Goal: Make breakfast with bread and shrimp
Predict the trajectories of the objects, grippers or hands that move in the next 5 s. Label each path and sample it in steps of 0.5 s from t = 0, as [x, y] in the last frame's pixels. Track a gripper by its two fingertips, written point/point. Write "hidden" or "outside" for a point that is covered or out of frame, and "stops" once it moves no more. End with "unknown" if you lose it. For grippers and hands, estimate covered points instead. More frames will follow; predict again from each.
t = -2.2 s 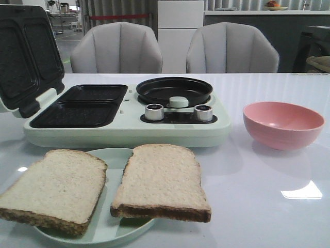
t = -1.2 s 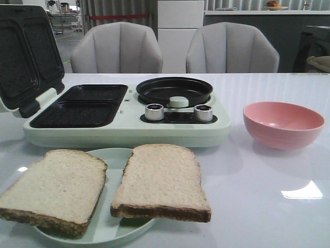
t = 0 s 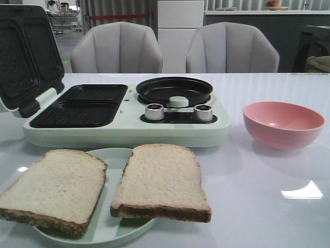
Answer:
bread slice: [56, 190] [56, 190] [56, 190] [56, 190] [56, 190] [56, 190] [56, 190] [56, 190] [56, 189] [58, 186] [59, 122]
robot's left gripper: outside outside outside outside outside [11, 179]/outside [9, 180]/outside [25, 183]/[14, 235] [22, 195]/[13, 230] [20, 196]/[16, 212] [6, 117]/[5, 132]

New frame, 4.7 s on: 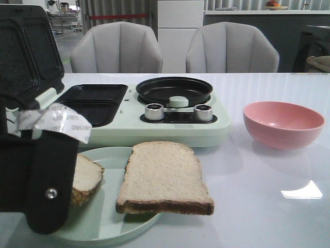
bread slice: [55, 177] [64, 89] [83, 35] [87, 43] [94, 69] [97, 80] [98, 85] stops
robot's left gripper: [15, 176]/[12, 192] [18, 71]/[18, 87] [47, 21]/[50, 33] [63, 34]/[65, 43] [81, 66]/[82, 73] [89, 78]/[90, 87] [80, 69]/[83, 90] [67, 71]/[70, 95] [58, 41]/[71, 66] outside outside

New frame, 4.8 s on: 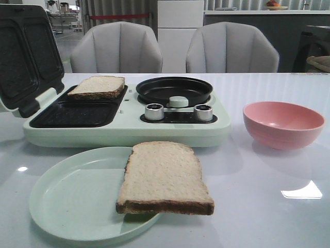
bread slice: [164, 178] [164, 178] [164, 178] [164, 178] [164, 178] [164, 178] [164, 178] [163, 178] [160, 180] [157, 171] [147, 113]
robot's right gripper: outside outside outside outside [304, 101]/outside [228, 138]/[259, 158] [193, 153]/[219, 177] [184, 162]/[208, 188] [176, 168]/[191, 183] [177, 162]/[188, 175] [173, 90]/[184, 104]

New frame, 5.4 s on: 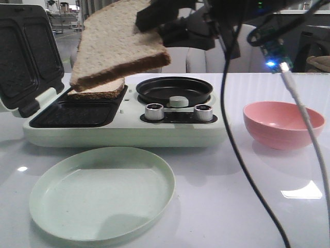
bread slice: [119, 45] [78, 62] [70, 91] [73, 96] [76, 102] [77, 105] stops
robot's right gripper: [144, 24]/[155, 41] [95, 47]/[107, 58] [85, 76]/[96, 86] [81, 74]/[105, 91] outside/[126, 8] outside outside outside stops

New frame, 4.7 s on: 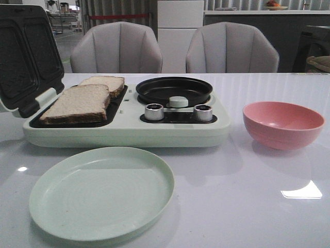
mint green sandwich maker lid: [26, 58] [26, 58] [26, 58] [26, 58] [29, 57] [48, 65] [74, 83] [78, 92] stops
robot's left gripper: outside outside outside outside outside [9, 22]/[14, 18] [57, 23]/[61, 19] [111, 6]/[115, 3] outside outside outside

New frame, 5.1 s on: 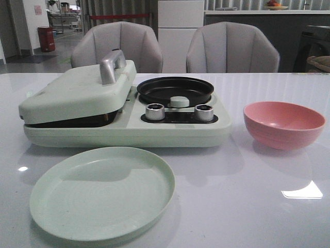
pink bowl: [284, 125] [284, 125] [284, 125] [283, 124] [282, 123] [281, 122] [256, 76] [224, 17] [197, 11] [194, 9] [191, 7]
orange shrimp: hidden hidden hidden hidden hidden hidden hidden [218, 36] [202, 35] [194, 56] [186, 78]
robot's right gripper: outside outside outside [316, 88]/outside [296, 119]/[320, 123] [302, 122]/[311, 123] [294, 76]/[303, 76] outside outside outside outside

